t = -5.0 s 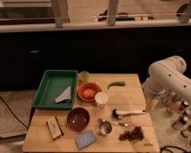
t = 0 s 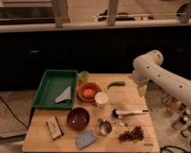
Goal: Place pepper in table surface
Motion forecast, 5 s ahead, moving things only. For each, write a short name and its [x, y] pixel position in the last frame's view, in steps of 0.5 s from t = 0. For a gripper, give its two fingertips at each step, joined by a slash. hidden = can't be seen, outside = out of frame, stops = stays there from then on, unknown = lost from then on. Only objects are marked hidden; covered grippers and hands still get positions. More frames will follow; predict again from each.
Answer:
robot's right gripper: [141, 95]/[130, 79] [142, 94]/[130, 79] [142, 93]/[129, 78] [143, 93]/[129, 78] [144, 92]/[129, 78] [145, 91]/[129, 78] [145, 90]/[129, 78] [139, 88]/[124, 76] [132, 88]/[120, 75] [128, 90]/[119, 76] [123, 87]/[117, 73]

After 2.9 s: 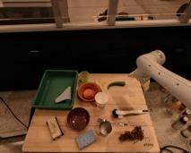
robot's right gripper: [145, 90]/[129, 78] [142, 89]/[127, 77] [133, 88]/[121, 75] [128, 89]/[119, 76] [124, 88]/[118, 74] [120, 86]/[116, 72] [119, 88]/[115, 74] [119, 88]/[116, 79] [118, 84]/[118, 83] [121, 81]/[120, 80] [124, 75]/[123, 74]

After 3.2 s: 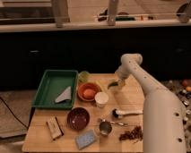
green chili pepper: [116, 84] [117, 84] [117, 84] [118, 85] [119, 85] [119, 85] [120, 85] [121, 85] [121, 85] [121, 86] [121, 87]
robot's right gripper: [119, 89]/[116, 75] [118, 87]/[117, 81] [119, 84]/[119, 83] [123, 79]/[122, 78] [125, 73]/[124, 72] [126, 76]/[126, 75] [126, 80]/[126, 79] [125, 83]/[124, 82] [124, 85]/[123, 84] [124, 87]/[123, 84] [124, 89]/[121, 84]

